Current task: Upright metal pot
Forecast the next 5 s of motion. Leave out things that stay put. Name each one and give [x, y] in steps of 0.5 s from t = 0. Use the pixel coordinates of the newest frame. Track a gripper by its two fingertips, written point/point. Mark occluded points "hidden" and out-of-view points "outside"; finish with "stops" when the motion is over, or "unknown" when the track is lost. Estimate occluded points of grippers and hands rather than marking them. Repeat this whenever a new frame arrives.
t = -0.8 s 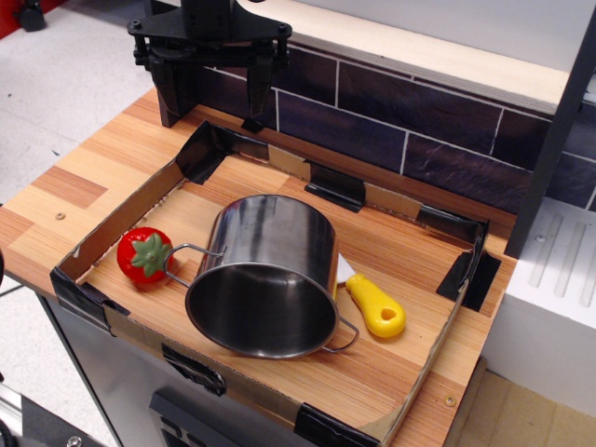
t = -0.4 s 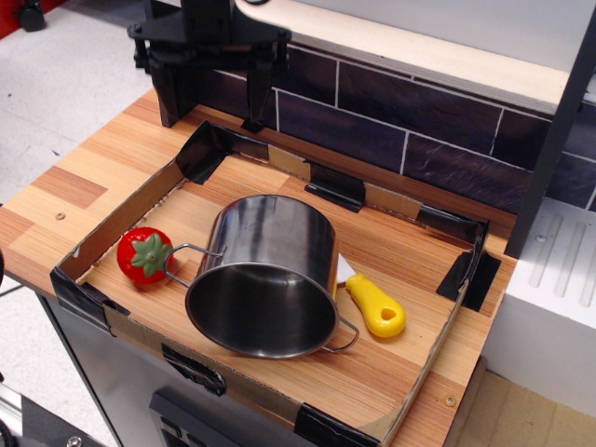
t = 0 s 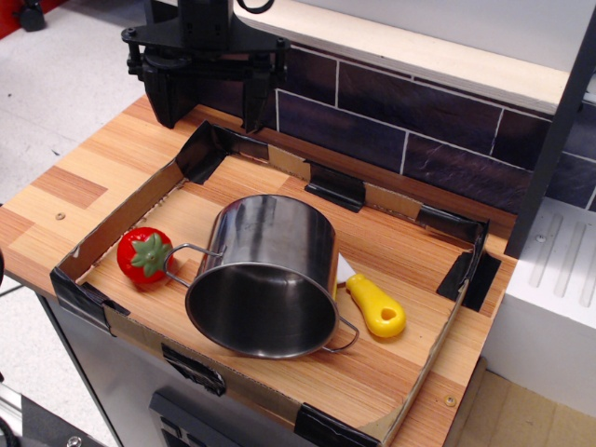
black robot gripper: [168, 128]/[251, 130] [158, 158]/[237, 182] [147, 189]/[223, 234] [145, 223]/[220, 277] [149, 260]/[225, 316] [155, 288]/[231, 344] [171, 282]/[241, 334] [188, 276]/[251, 323] [203, 280]/[235, 303] [199, 280]/[215, 289] [182, 277]/[197, 282]

